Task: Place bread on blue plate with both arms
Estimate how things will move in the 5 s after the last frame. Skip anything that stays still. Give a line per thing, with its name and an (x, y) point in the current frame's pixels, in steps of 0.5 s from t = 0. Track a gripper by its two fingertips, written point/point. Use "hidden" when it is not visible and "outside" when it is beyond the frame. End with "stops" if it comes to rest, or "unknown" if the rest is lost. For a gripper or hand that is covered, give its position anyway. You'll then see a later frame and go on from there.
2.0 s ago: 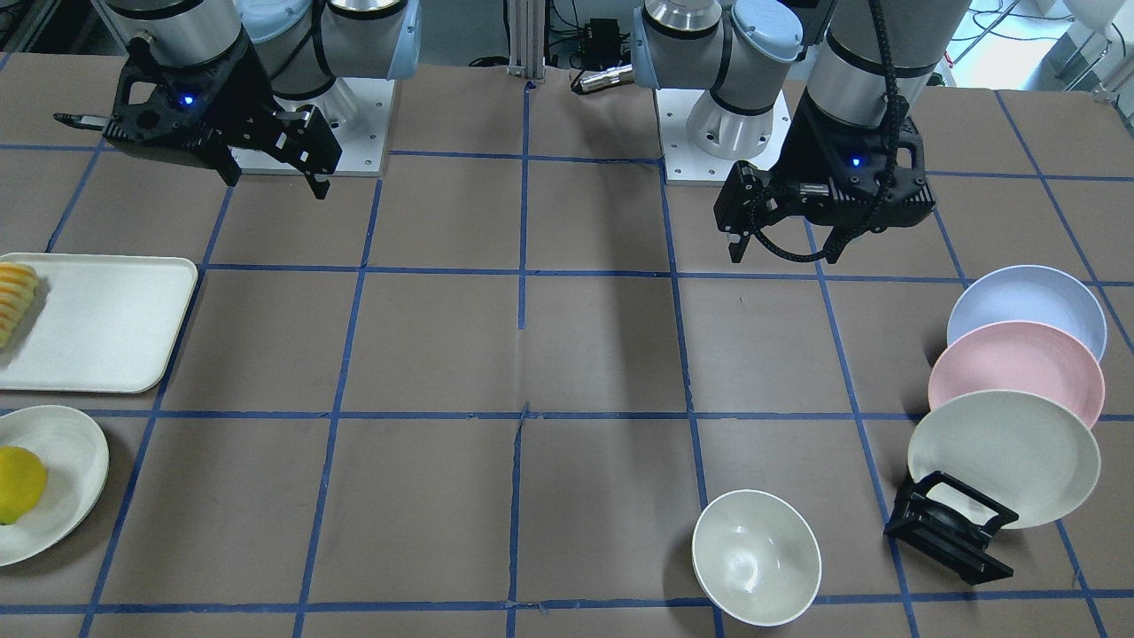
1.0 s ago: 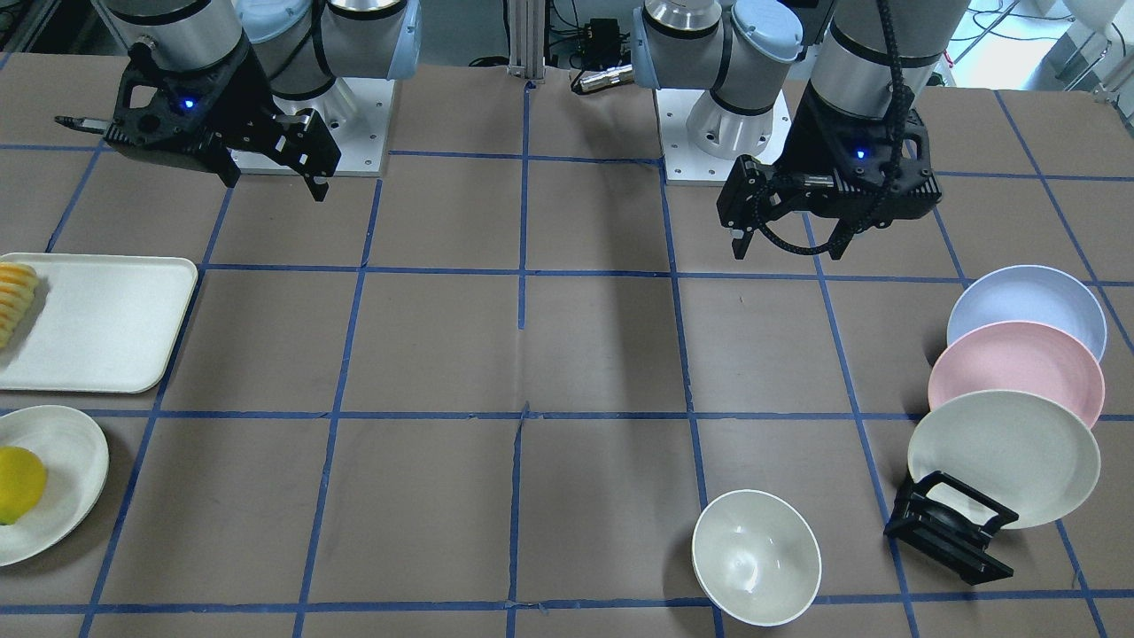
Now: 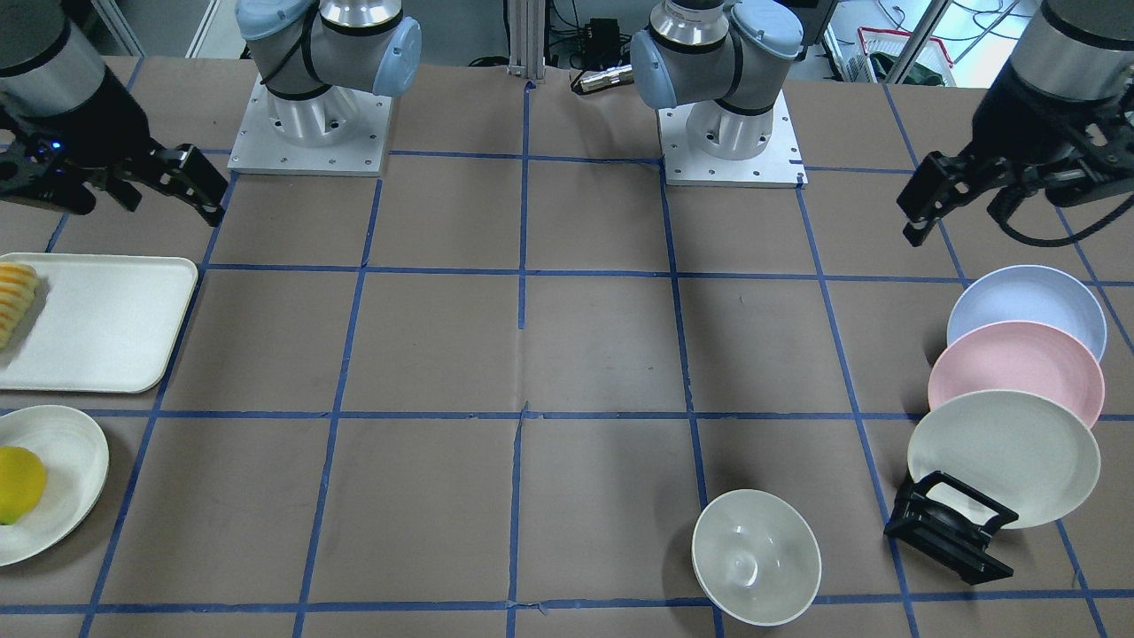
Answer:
ridged yellow bread: (5, 307) (5, 307) (5, 307) (5, 307) (6, 307) (7, 307) (7, 305) (4, 283) (8, 263) (85, 267) (162, 271)
blue plate: (1026, 321) (1026, 321) (1026, 321) (1026, 321) (1026, 321) (1026, 321) (1026, 321) (1029, 316) (1031, 310) (1029, 288) (1026, 267)
robot's left gripper: (989, 220)/(912, 241) (1115, 194)/(1057, 233) (1130, 212)/(1093, 256) (1114, 239)/(1084, 283) (1094, 262)/(1066, 304) (1086, 260)/(1065, 290) (1077, 267)/(1064, 285) (1071, 276)/(1068, 281) (1076, 271)/(1076, 271) (1107, 237)/(1107, 237) outside
robot's right gripper: (215, 220)/(138, 205) (87, 220)/(12, 207) (4, 256)/outside outside (1, 318)/outside (19, 321)/outside (18, 318)/outside outside outside (62, 281)/(53, 280) (188, 285)/(179, 283)

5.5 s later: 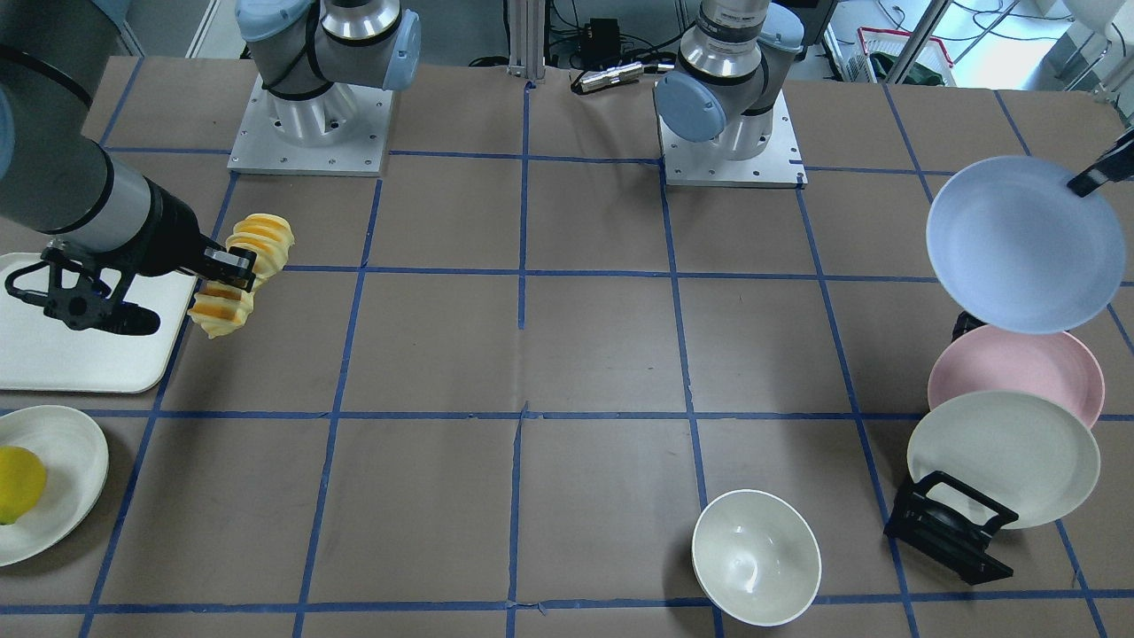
ridged yellow bread: (241, 275) (267, 277) (292, 280) (295, 282) (308, 292) (336, 320) (396, 352) (459, 385) (495, 401) (514, 408) (532, 415)
blue plate: (1024, 245) (859, 348) (695, 450) (560, 451) (522, 438) (510, 426) stops
robot's left gripper: (1079, 189)/(1079, 189) (926, 314)/(926, 314) (738, 382)/(738, 382) (603, 388)/(603, 388) (561, 374)/(561, 374) (553, 366)/(553, 366) (587, 365)/(563, 393) (666, 350)/(619, 393) (747, 301)/(670, 320) (794, 287)/(702, 286) (786, 267)/(698, 263)
robot's right gripper: (250, 283)/(241, 281) (288, 283)/(279, 281) (300, 289)/(291, 287) (302, 290)/(293, 289) (318, 290)/(308, 289) (343, 325)/(333, 324) (391, 367)/(382, 367) (457, 400)/(448, 399) (506, 415)/(497, 414) (518, 415)/(510, 415) (540, 415)/(497, 413)

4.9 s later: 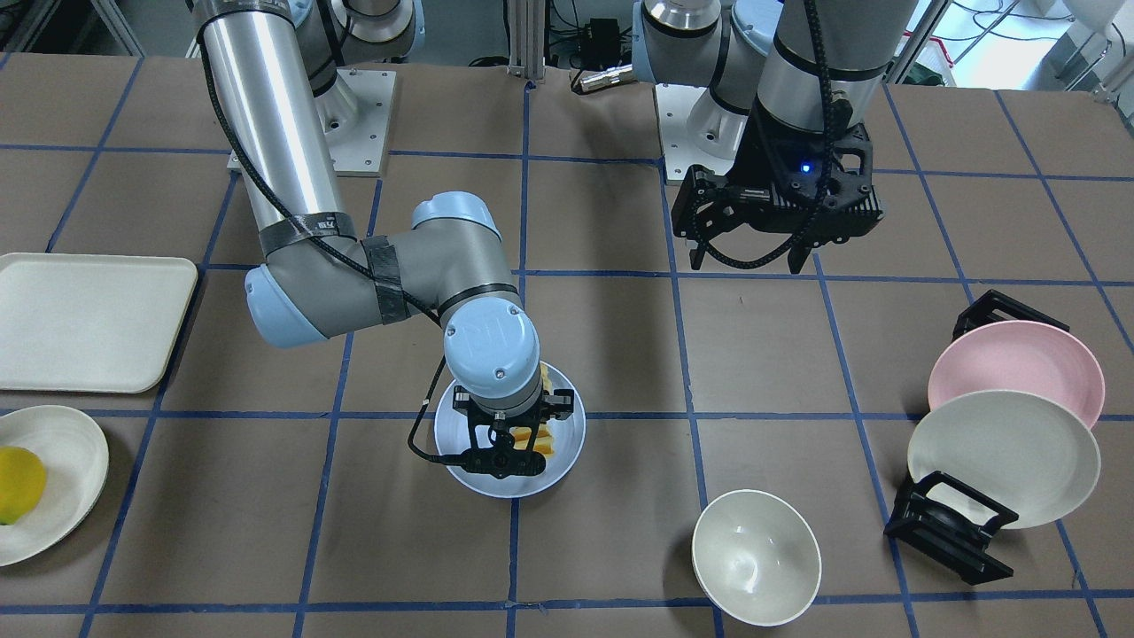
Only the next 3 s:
robot's right gripper: (538, 415)/(499, 413) (538, 422)/(472, 419) (468, 420)/(394, 414) (349, 356)/(266, 345) (315, 240)/(229, 231) (318, 215)/(232, 208) (320, 213)/(234, 206)

